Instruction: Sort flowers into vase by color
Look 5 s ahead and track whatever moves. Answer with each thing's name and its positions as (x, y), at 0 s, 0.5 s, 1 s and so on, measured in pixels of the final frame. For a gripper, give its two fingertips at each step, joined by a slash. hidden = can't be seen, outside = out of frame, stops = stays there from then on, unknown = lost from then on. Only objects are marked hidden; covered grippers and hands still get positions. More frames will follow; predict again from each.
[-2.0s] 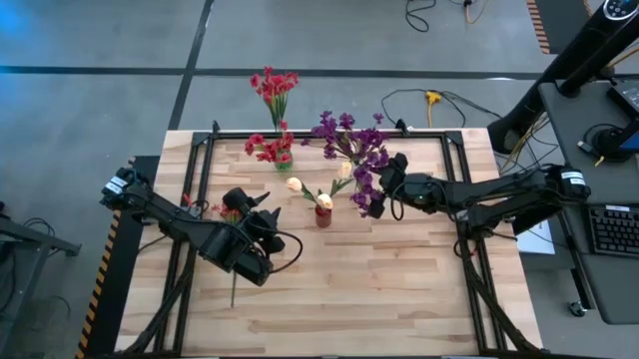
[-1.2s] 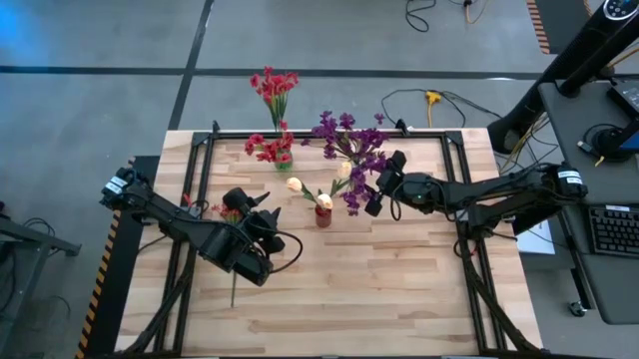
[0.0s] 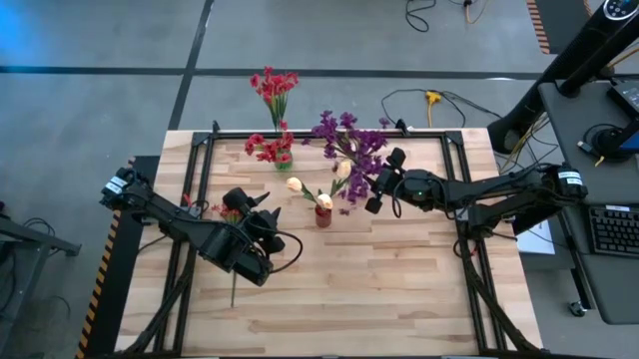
purple flower sprig: (362, 170) (365, 166) (368, 162) (370, 158) (369, 158) (369, 157) (370, 156) stops
robot's left gripper: (270, 194)/(279, 206) (270, 194)/(279, 206) (270, 194)/(279, 206) (270, 194)/(279, 206) (270, 194)/(279, 206) (270, 194)/(279, 206) (270, 194)/(280, 207) (269, 210)/(278, 223) (259, 221)/(268, 233) (248, 227)/(259, 237) (234, 236)/(247, 243)
robot's right gripper: (358, 171)/(359, 167) (358, 166)/(359, 165) (361, 159)/(362, 158) (362, 159)/(363, 158) (363, 161)/(364, 160) (364, 162)/(365, 161) (365, 164)/(366, 163) (365, 165)/(370, 159) (364, 172)/(369, 164) (373, 176)/(377, 169) (375, 186)/(378, 178)

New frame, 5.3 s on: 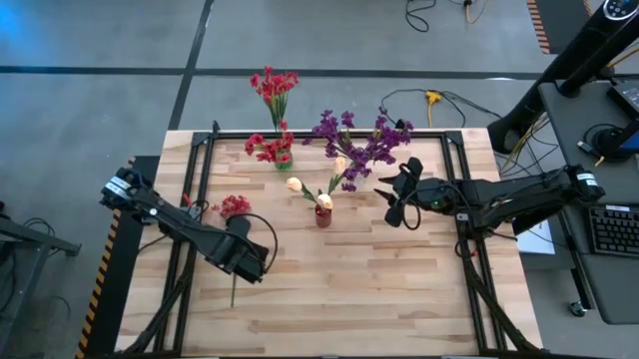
red flower bunch: (233, 237) (233, 237) (233, 237) (235, 237) (245, 236) (255, 239) (258, 237) (270, 206) (284, 186) (315, 186) (310, 137)
robot's left gripper: (232, 241)/(245, 246) (235, 250)/(248, 253) (229, 249)/(242, 251) (234, 251)/(236, 251) (242, 248)/(242, 248) (239, 260)/(239, 260) (253, 241)/(253, 241) (263, 210)/(263, 210) (260, 192)/(260, 192) (291, 191)/(291, 191) (291, 151)/(291, 151)

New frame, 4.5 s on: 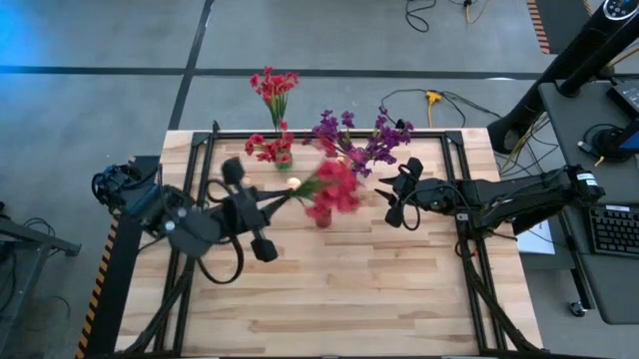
red flower bunch: (315, 186) (310, 137) (281, 130) (228, 75) (233, 80) (238, 85) (242, 91) (241, 97) (240, 102) (238, 105) (231, 99)
robot's left gripper: (291, 191)/(291, 191) (291, 151)/(291, 151) (274, 131)/(274, 131) (245, 88)/(245, 88) (253, 92)/(253, 92) (255, 96)/(255, 96) (258, 109)/(258, 109) (257, 113)/(257, 113) (253, 115)/(253, 115) (248, 124)/(248, 124) (248, 119)/(248, 119)

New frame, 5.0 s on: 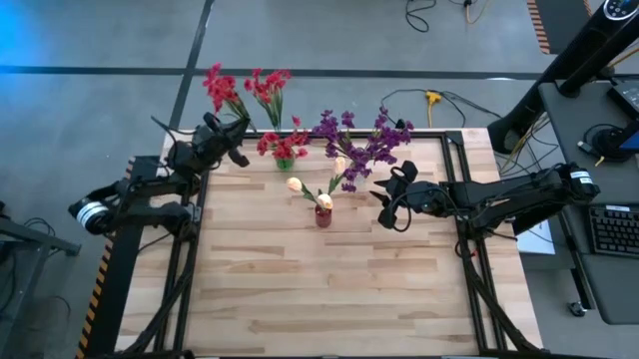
red flower bunch: (231, 99) (240, 103) (242, 108) (245, 108) (253, 103) (258, 103) stops
robot's left gripper: (248, 119)/(248, 119) (258, 124)/(258, 124) (260, 133)/(260, 133) (261, 131)/(261, 131) (270, 123)/(270, 123) stops

